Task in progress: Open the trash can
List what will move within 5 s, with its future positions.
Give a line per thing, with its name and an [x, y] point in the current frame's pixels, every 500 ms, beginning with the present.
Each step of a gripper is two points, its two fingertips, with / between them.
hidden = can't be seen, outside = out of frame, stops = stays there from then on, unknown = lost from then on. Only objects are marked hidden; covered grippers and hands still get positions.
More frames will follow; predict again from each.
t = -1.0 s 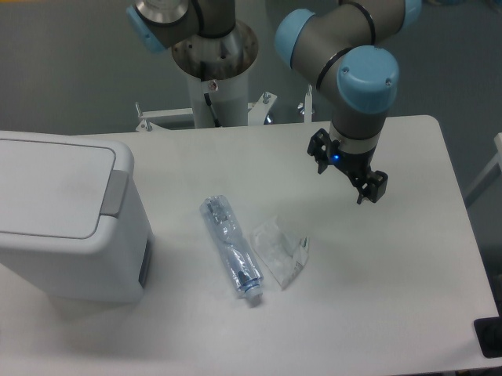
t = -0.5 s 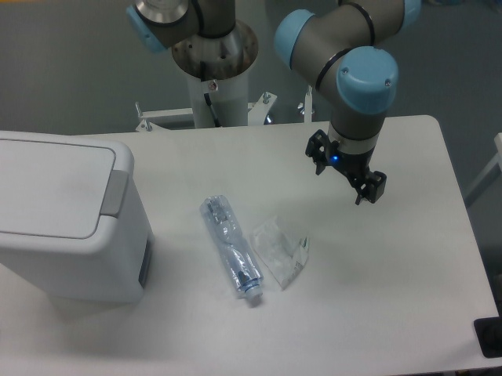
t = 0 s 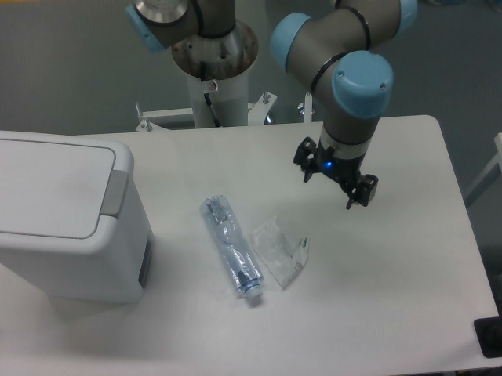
gripper: [353, 203]/[314, 179] [337, 214]/[292, 196] [339, 222]/[290, 208] [316, 231]/[266, 218] [275, 235]/[219, 222] [232, 228]/[176, 211] [206, 212]/[150, 193] [184, 211]/[129, 192] [181, 216]/[126, 196] [185, 219]/[131, 201] [184, 216]/[128, 200]

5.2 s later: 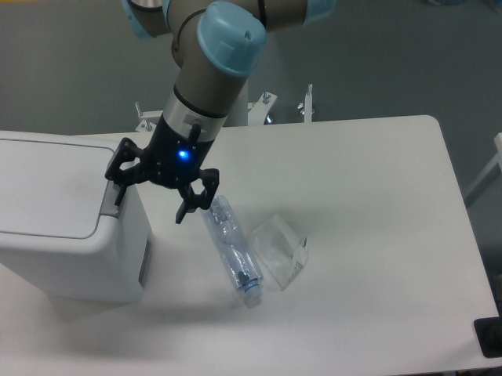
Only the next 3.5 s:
gripper: [177, 218]/[123, 201] [176, 218]/[121, 201] [180, 215]/[125, 199] [181, 215]/[126, 200] [181, 215]/[125, 199] [236, 224]/[179, 213] [327, 242]/[273, 233] [377, 247]/[324, 239]

